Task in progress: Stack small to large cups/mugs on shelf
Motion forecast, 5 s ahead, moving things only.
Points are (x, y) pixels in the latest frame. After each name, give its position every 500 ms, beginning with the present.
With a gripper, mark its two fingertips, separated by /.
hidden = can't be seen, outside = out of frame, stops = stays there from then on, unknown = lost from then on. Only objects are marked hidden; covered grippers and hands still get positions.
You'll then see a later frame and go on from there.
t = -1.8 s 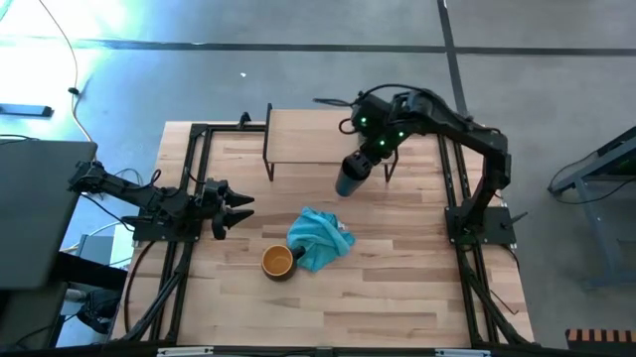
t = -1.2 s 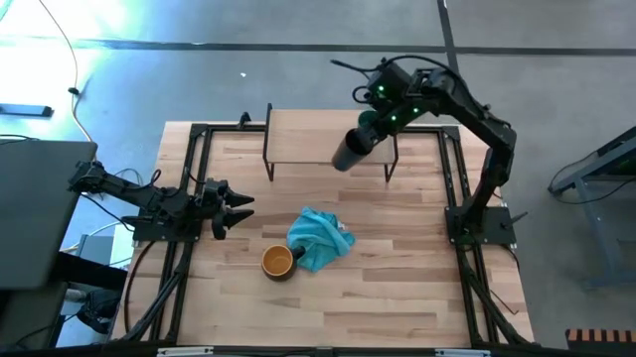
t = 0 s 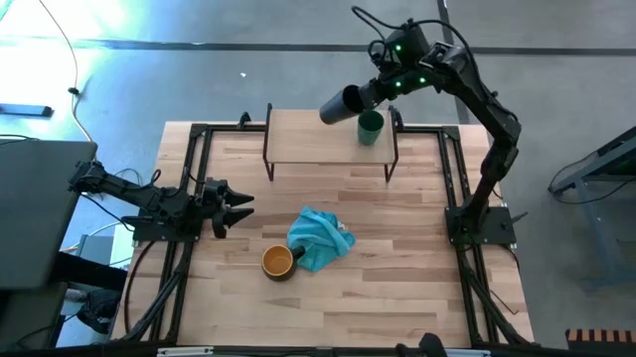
dark gray tumbler: (341, 105) (338, 106) (336, 107) (333, 110) (334, 116) (334, 123) (335, 125) stops
robot's right gripper: (361, 95)/(361, 95) (351, 95)/(351, 95) (352, 97)/(352, 97) (349, 98)/(349, 98) (350, 103)/(350, 103) (344, 112)/(344, 112) (346, 114)/(346, 114) stops

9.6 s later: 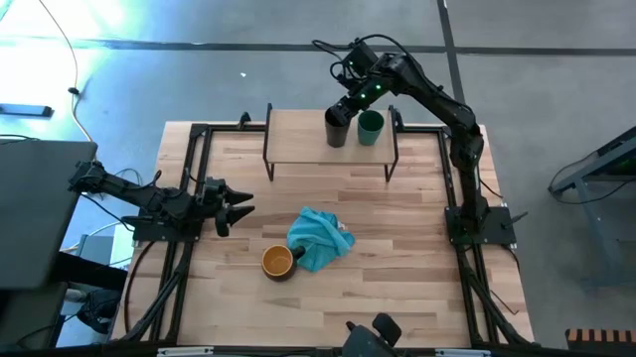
robot's right gripper: (340, 113)/(343, 111) (338, 113)/(341, 111) (335, 113)/(337, 111) (331, 114)/(334, 112) stops

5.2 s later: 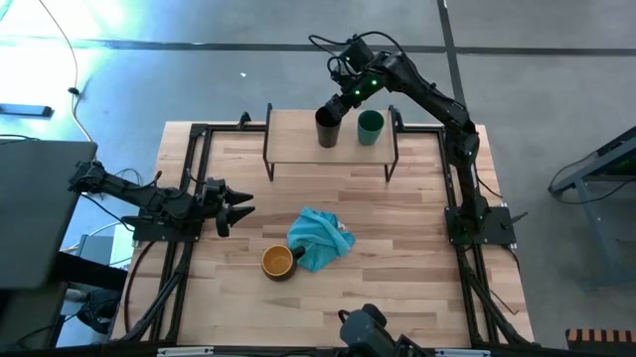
robot's left gripper: (254, 198)/(255, 208) (254, 198)/(255, 208) (254, 198)/(255, 208) (254, 198)/(255, 208) (254, 198)/(255, 208) (254, 199)/(255, 208) (254, 199)/(255, 208) (255, 206)/(252, 214) (269, 223)/(265, 232) (280, 230)/(277, 244) (280, 223)/(279, 237)
robot's right gripper: (329, 112)/(332, 109) (330, 108)/(334, 105) (349, 94)/(352, 90) (396, 82)/(398, 75) (423, 84)/(426, 76) (424, 102)/(426, 95) (434, 115)/(435, 108) (422, 144)/(421, 137) (414, 155)/(413, 148) (404, 174)/(402, 166) (397, 185)/(396, 177)

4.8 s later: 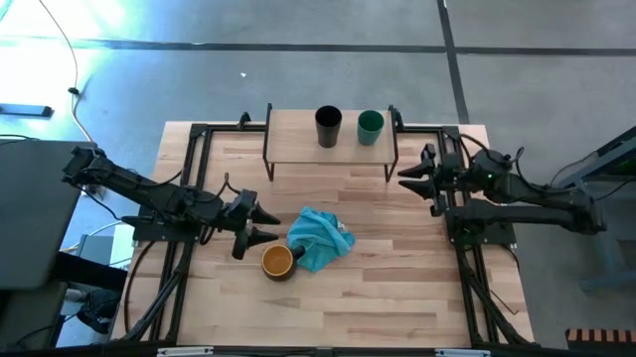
robot's left gripper: (281, 223)/(279, 237) (280, 224)/(279, 237) (267, 227)/(269, 241) (280, 234)/(280, 250) (287, 236)/(289, 252) (289, 231)/(292, 247) (277, 237)/(279, 252) (271, 241)/(273, 256) (273, 242)/(276, 256) (277, 247)/(277, 250) (278, 243)/(278, 244)

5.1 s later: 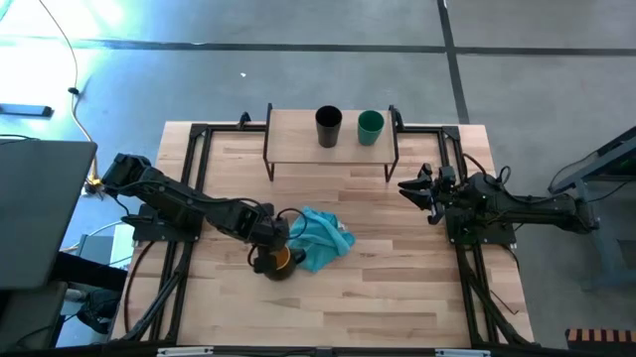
black mug with orange interior: (279, 261) (275, 247) (275, 241) (274, 241) (272, 241) (271, 242) (269, 245) (268, 247) (266, 247) (269, 231) (271, 221)
robot's left gripper: (278, 243)/(278, 244) (278, 228)/(278, 229) (279, 221)/(278, 224) (277, 224)/(276, 230) (272, 224)/(274, 234) (261, 223)/(266, 233) (254, 235)/(262, 242) (256, 237)/(260, 241) (257, 233)/(257, 233) (269, 207)/(269, 207) (269, 200)/(269, 201)

